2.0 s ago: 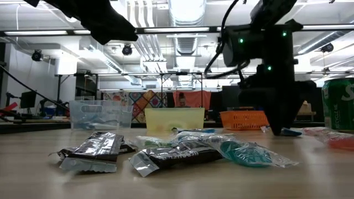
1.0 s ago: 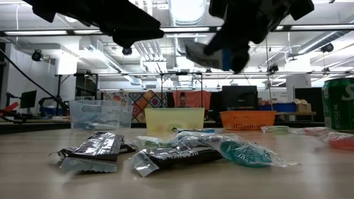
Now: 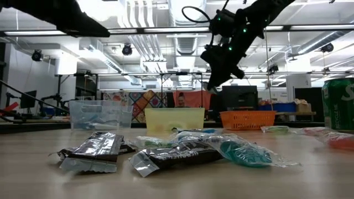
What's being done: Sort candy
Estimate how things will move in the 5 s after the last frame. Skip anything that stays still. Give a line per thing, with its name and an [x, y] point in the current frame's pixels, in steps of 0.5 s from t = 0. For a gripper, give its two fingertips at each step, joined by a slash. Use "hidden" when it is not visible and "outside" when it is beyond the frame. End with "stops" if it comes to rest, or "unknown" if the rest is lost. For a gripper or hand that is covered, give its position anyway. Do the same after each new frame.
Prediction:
blue and white wrapped candy: [211, 88] [167, 69] [133, 78] [115, 107] [110, 121] stops
robot's left gripper: [108, 34]/[106, 32] [104, 23]/[105, 21] [102, 21]/[103, 19] [102, 21]/[103, 18] [95, 43]/[93, 35] outside outside outside outside outside outside
robot's right gripper: [209, 89]/[209, 89] [163, 57]/[163, 57] [128, 74]/[128, 74] [112, 89]/[117, 92] [123, 72]/[127, 78] [151, 36]/[153, 46] [155, 3]/[157, 18] [155, 1]/[157, 17] [165, 9]/[165, 23] [160, 22]/[159, 33] [159, 31]/[159, 41]

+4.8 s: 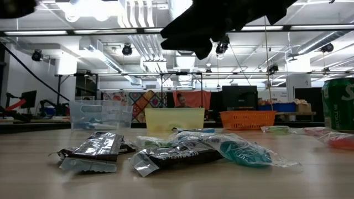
brown wrapped chocolate bar: hidden hidden hidden [10, 144] [10, 144] [10, 144] [10, 144] [10, 144] [9, 135] [22, 96] [66, 4]
robot's left gripper: [35, 2]/[35, 2] outside outside [25, 114]/[25, 114] [68, 30]/[68, 30] [75, 57]/[75, 57] [23, 108]/[23, 108] outside outside [49, 86]/[49, 85] outside
robot's right gripper: [161, 35]/[161, 45] [158, 30]/[158, 40] [159, 29]/[159, 40] [157, 23]/[156, 35] [155, 39]/[156, 48] [137, 105]/[142, 106] [136, 86]/[141, 90] [137, 80]/[142, 85] [136, 79]/[142, 85] [135, 78]/[141, 84] [122, 33]/[126, 42]

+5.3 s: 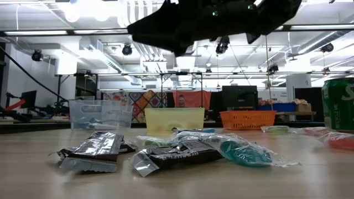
brown wrapped chocolate bar: hidden [94, 3] [103, 15] [119, 39] [136, 38] [137, 32] [134, 33] [210, 79] [242, 108] [243, 117] [243, 122]
robot's left gripper: outside outside outside [124, 34]/[124, 34] [140, 30]/[141, 30] [142, 23]/[142, 23] [137, 23]/[141, 22] [125, 35]/[130, 30] [120, 35]/[124, 28] [122, 37]/[124, 30] [121, 38]/[121, 31]
robot's right gripper: [128, 30]/[132, 37] [142, 19]/[144, 26] [133, 4]/[136, 12] [134, 8]/[140, 18] [135, 18]/[141, 27] [136, 22]/[142, 31] [138, 25]/[139, 26] [208, 76]/[208, 76] [248, 103]/[252, 102] [238, 101]/[246, 99] [215, 88]/[224, 92]

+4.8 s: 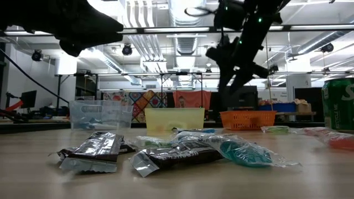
blue and white wrapped candy: [197, 132] [197, 132] [197, 133] [194, 124] [176, 78] [159, 37] [146, 10] [140, 11] [139, 13] [136, 26] [119, 66]
dark wrapped candy bar: [187, 131] [187, 131] [186, 131] [181, 132] [170, 131] [163, 131] stops
robot's left gripper: [121, 36]/[122, 28] [121, 38]/[121, 31] [121, 38]/[121, 31] [121, 38]/[122, 31] [120, 29]/[113, 18] [127, 31]/[124, 21] [131, 11]/outside [129, 7]/outside [131, 10]/outside [135, 9]/[135, 8] [116, 54]/[117, 54]
robot's right gripper: [221, 92]/[229, 94] [213, 99]/[223, 103] [195, 124]/[205, 125] [199, 143]/[204, 141] [195, 96]/[196, 96] [155, 32]/[155, 32] [141, 17]/[141, 18] [137, 24]/[137, 24] [136, 25]/[136, 26] [136, 29]/[138, 32] [154, 53]/[163, 60]

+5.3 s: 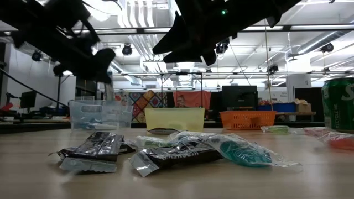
blue and white wrapped candy: [109, 90] [107, 101] [105, 112] [103, 123] stops
green candy in clear wrapper: [278, 129] [278, 129] [278, 129] [278, 129] [278, 129] [278, 129] [270, 126] [197, 84] [155, 46] [181, 96] [178, 111]
robot's left gripper: [108, 80]/[108, 80] [105, 91]/[111, 91] [114, 92]/[119, 90] [120, 78]/[122, 75] [121, 76]/[124, 73] [122, 75]/[125, 72] [122, 74]/[125, 71] [121, 72]/[123, 67] [116, 51]/[115, 41] [97, 49]/[93, 34] [58, 76]/[51, 64]
robot's right gripper: [154, 53]/[163, 61] [156, 57]/[165, 65] [172, 86]/[181, 89] [248, 122]/[257, 116] [267, 130]/[274, 124] [273, 132]/[277, 126] [268, 128]/[268, 128] [193, 80]/[193, 80] [154, 44]/[154, 44] [179, 86]/[180, 87] [171, 83]/[179, 84]

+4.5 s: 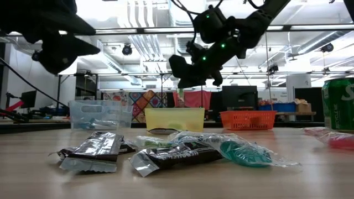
green candy in clear wrapper: [181, 96] [178, 111] [176, 125] stops
brown wrapped chocolate bar: hidden hidden hidden hidden hidden [32, 92] [96, 32] [119, 14] [127, 8] [137, 23] [152, 45]
robot's left gripper: [97, 49]/[93, 34] [58, 76]/[51, 64] outside outside outside [56, 93]/[56, 93] [108, 31]/[108, 31] [123, 21]/[123, 21] [134, 11]/[134, 11] [132, 12]/[134, 10] [131, 12]/[135, 9]
robot's right gripper: [179, 86]/[180, 87] [171, 83]/[179, 84] [163, 79]/[171, 82] [162, 79]/[170, 82] [161, 80]/[170, 82] [146, 63]/[153, 68] [131, 4]/[136, 16] outside/[131, 2] outside/[131, 3] [130, 0]/[130, 1] [193, 70]/[193, 70]

